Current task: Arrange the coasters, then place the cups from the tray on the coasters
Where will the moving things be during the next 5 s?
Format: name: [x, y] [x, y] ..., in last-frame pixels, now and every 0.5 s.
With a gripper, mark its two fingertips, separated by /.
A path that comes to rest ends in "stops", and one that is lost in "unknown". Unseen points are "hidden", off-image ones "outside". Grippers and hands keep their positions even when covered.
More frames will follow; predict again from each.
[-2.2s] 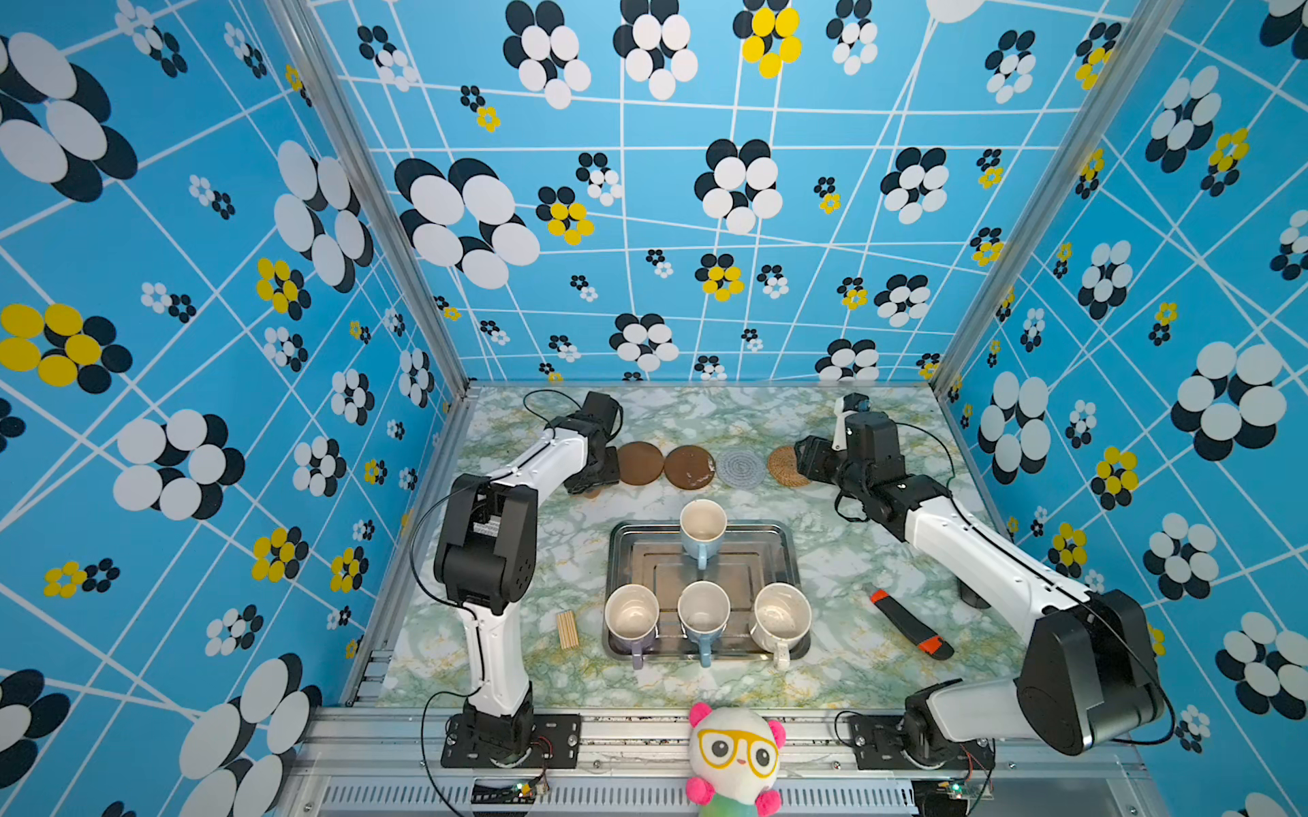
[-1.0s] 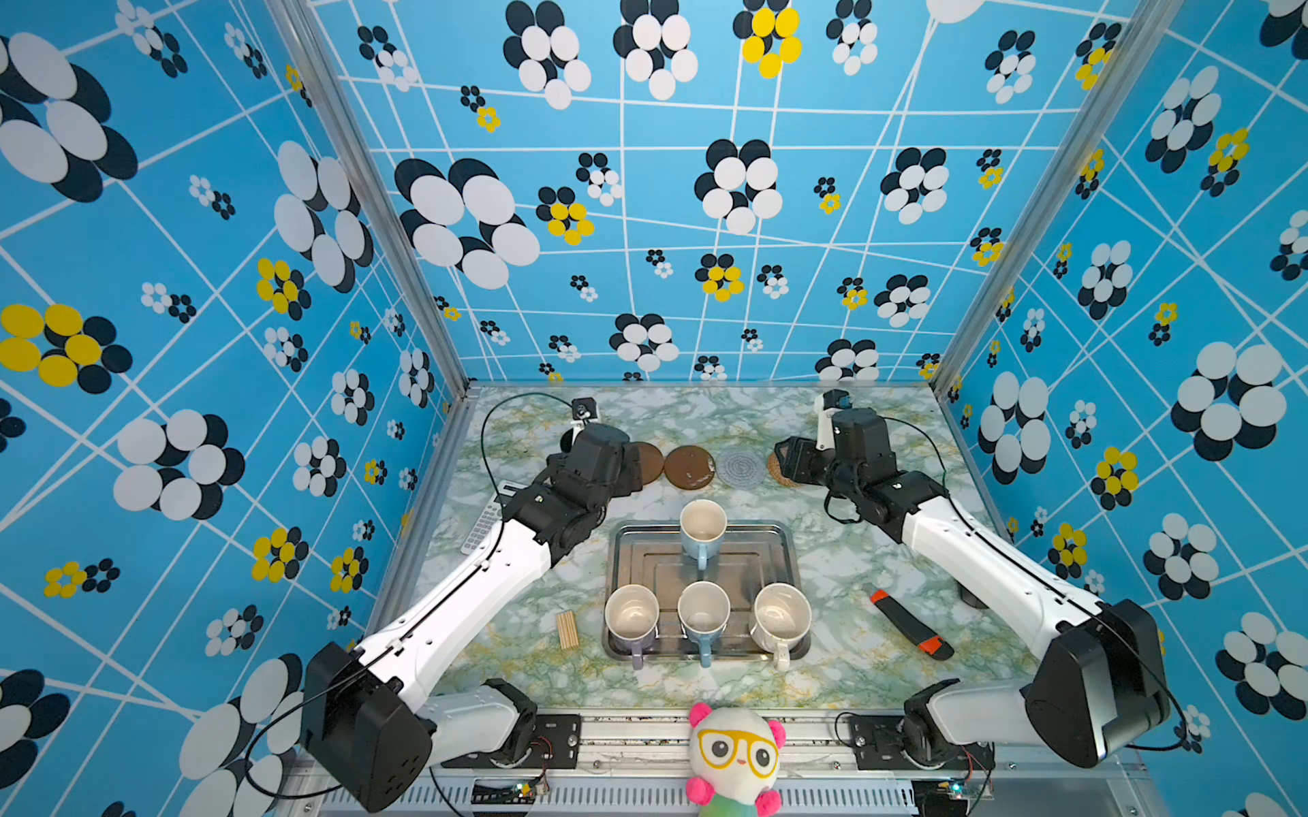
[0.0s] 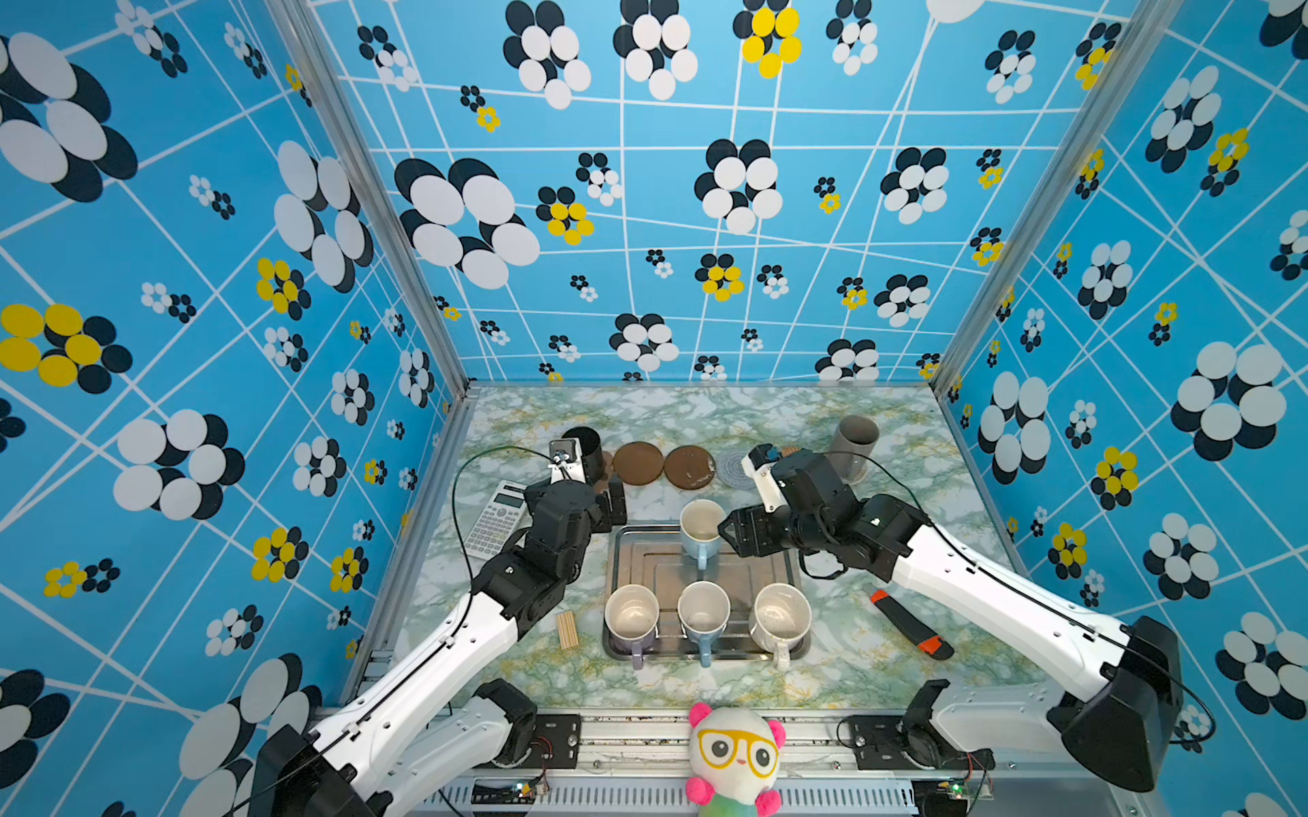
light blue mug: [703, 531] [703, 531] [703, 531] [703, 531] [703, 531] [704, 531] [706, 531] [708, 528] [712, 523] [728, 507] [764, 483]
right gripper: [719, 535]/[738, 521] [701, 560]/[723, 549] [691, 564]/[715, 558] [692, 564]/[714, 560] [694, 564]/[713, 562] [698, 564]/[711, 562] [702, 563]/[712, 561] [704, 561]/[714, 559] [708, 557]/[718, 555] [724, 543]/[735, 541] [758, 519]/[768, 517]

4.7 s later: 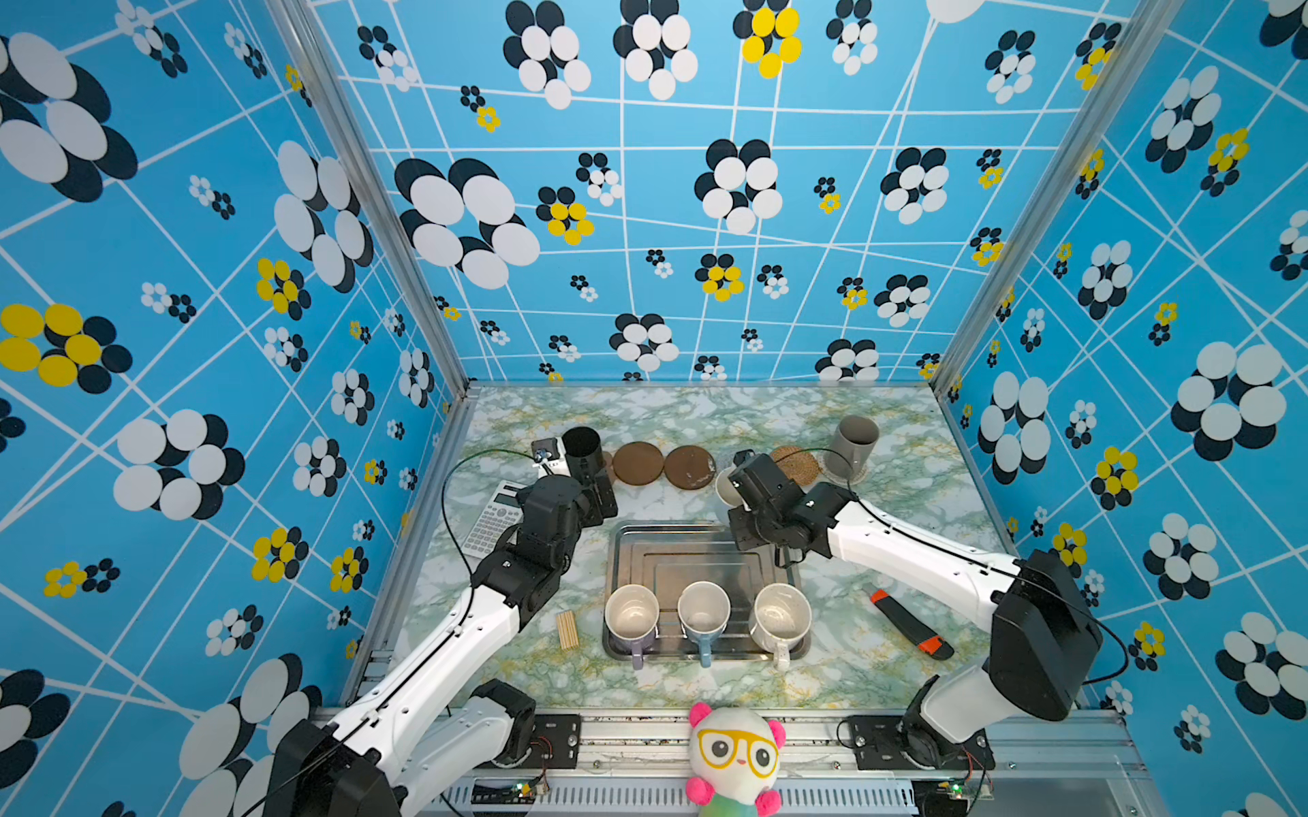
light blue mug: [738, 498] [777, 476] [799, 455] stops
right gripper: [734, 535]/[744, 533] [771, 511]/[781, 509] [789, 486]/[799, 484] [795, 472]/[805, 470] [790, 472]/[800, 470] [789, 472]/[799, 470] [789, 472]/[799, 470] [789, 472]/[799, 470] [787, 472]/[802, 470] [788, 466]/[807, 465] [791, 458]/[811, 453]

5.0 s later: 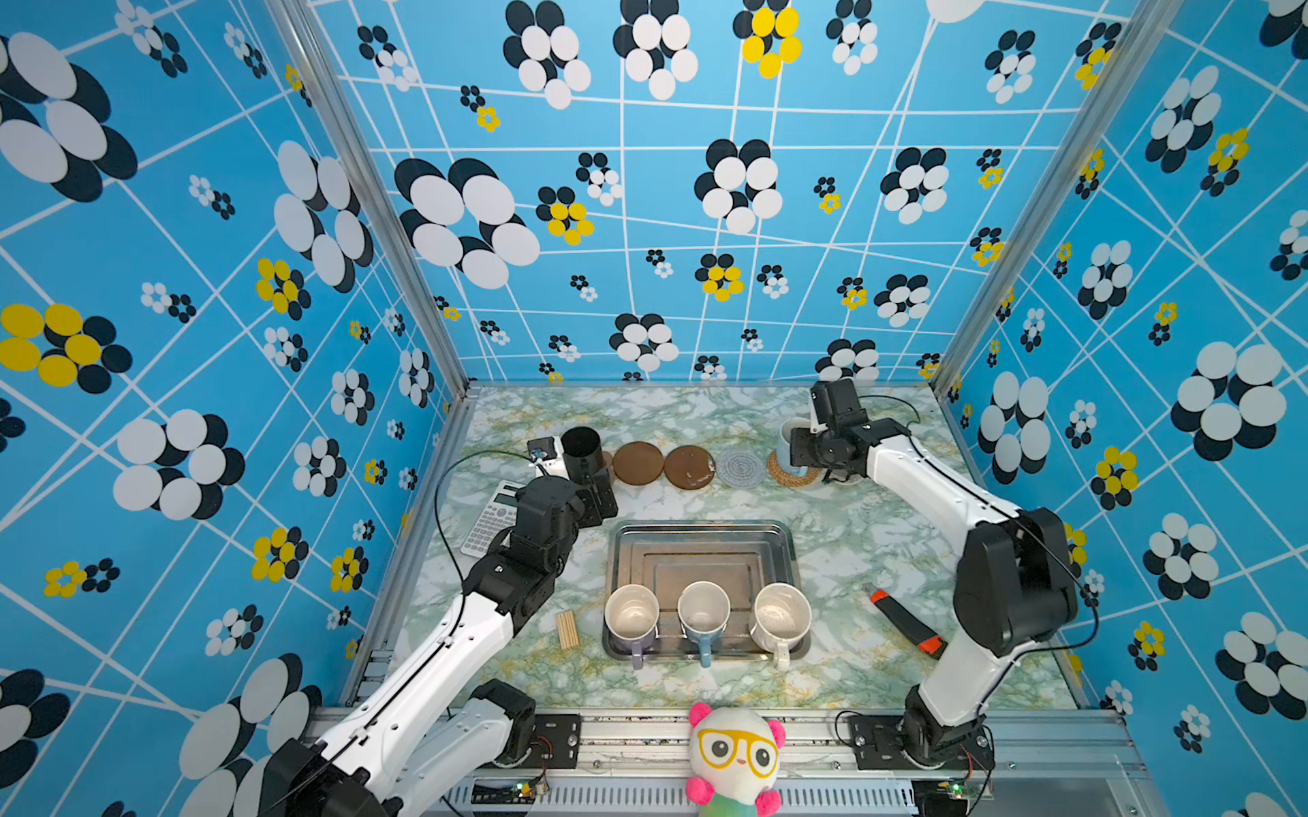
left gripper: [587, 480]/[611, 482] [587, 478]/[611, 480] [595, 472]/[619, 476] [601, 472]/[625, 476] [608, 495]/[633, 501] [616, 547]/[642, 551] [623, 619]/[652, 619] [623, 646]/[652, 646] [623, 655]/[651, 655] stops
right gripper: [791, 458]/[811, 453] [789, 449]/[805, 437] [791, 445]/[805, 431] [789, 447]/[803, 433] [784, 449]/[799, 434] [780, 446]/[794, 432] stops

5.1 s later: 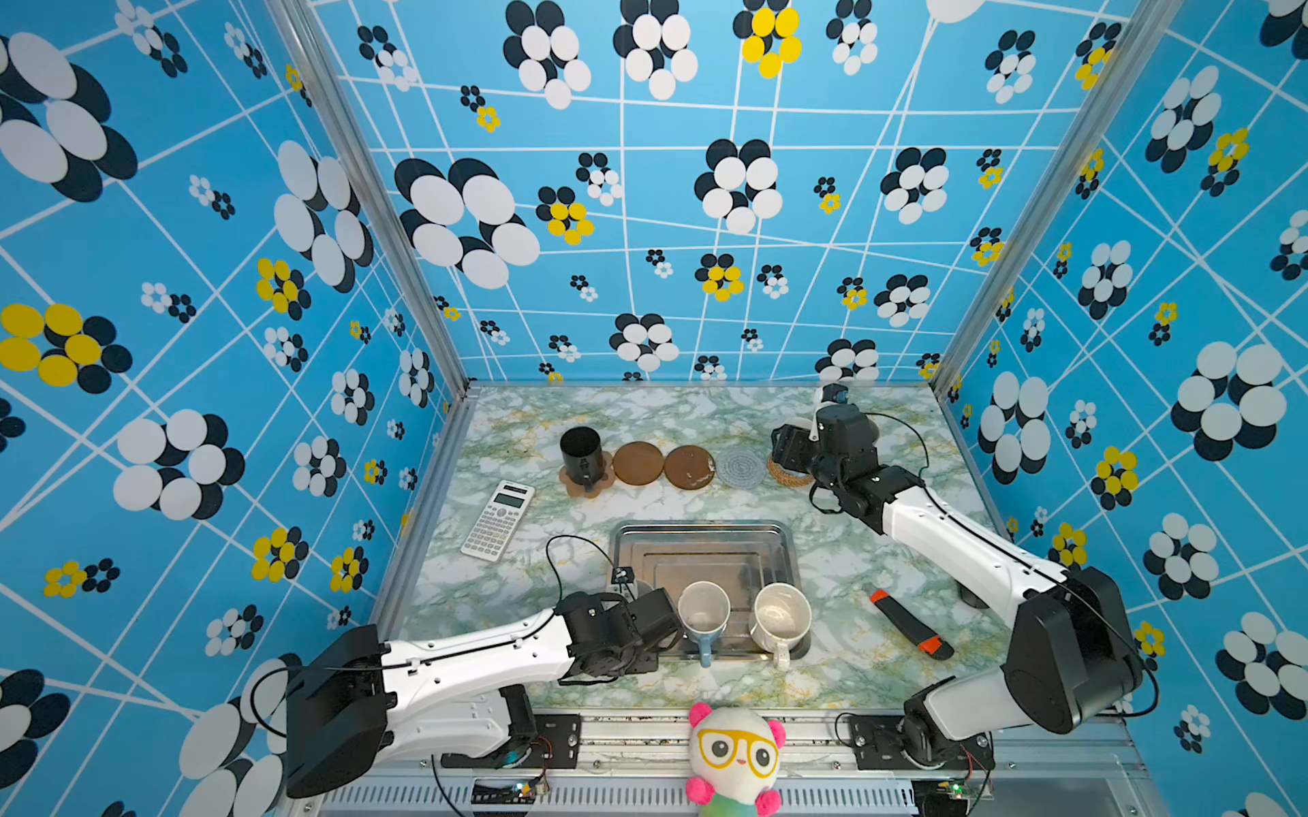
lavender mug: hidden hidden hidden [636, 612] [636, 584] [638, 533] [639, 481] [642, 455] hidden hidden hidden
left gripper: [627, 658]/[646, 658] [630, 656]/[645, 656] [631, 653]/[644, 653] [631, 644]/[643, 644] [630, 612]/[642, 612] [630, 559]/[643, 559] [634, 506]/[647, 506] [636, 481]/[648, 481] stops

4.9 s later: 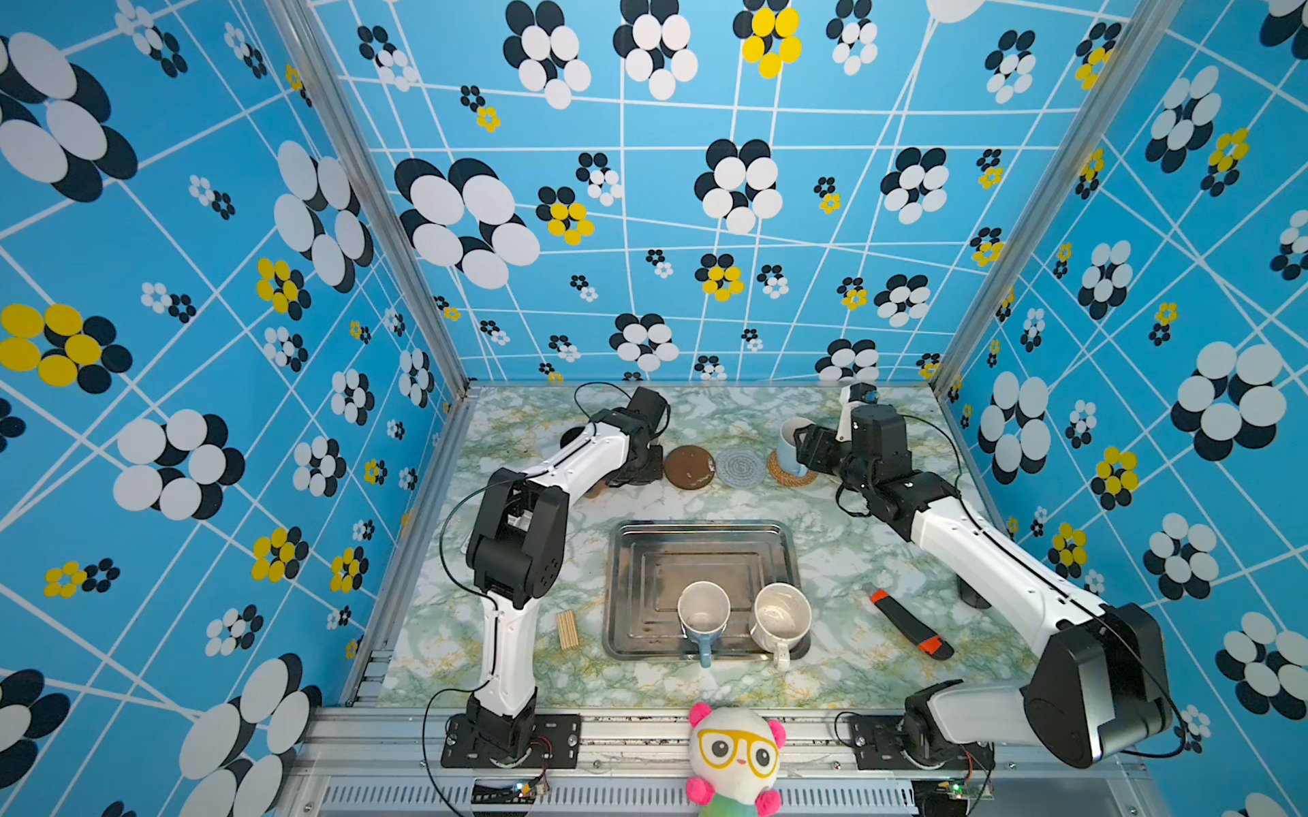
left gripper: [636, 478]/[648, 478] [634, 478]/[650, 478] [630, 478]/[654, 478] [630, 475]/[656, 475] [632, 470]/[659, 470] [649, 457]/[677, 459] [655, 470]/[682, 474] [654, 478]/[680, 482] [638, 480]/[662, 484] stops
right gripper: [795, 445]/[809, 431] [797, 447]/[811, 433] [797, 447]/[811, 433] [797, 447]/[811, 433] [797, 448]/[811, 433] [796, 454]/[810, 440] [784, 488]/[799, 475] [778, 543]/[794, 531] [791, 603]/[806, 589] [782, 646]/[803, 639] [776, 661]/[800, 658]

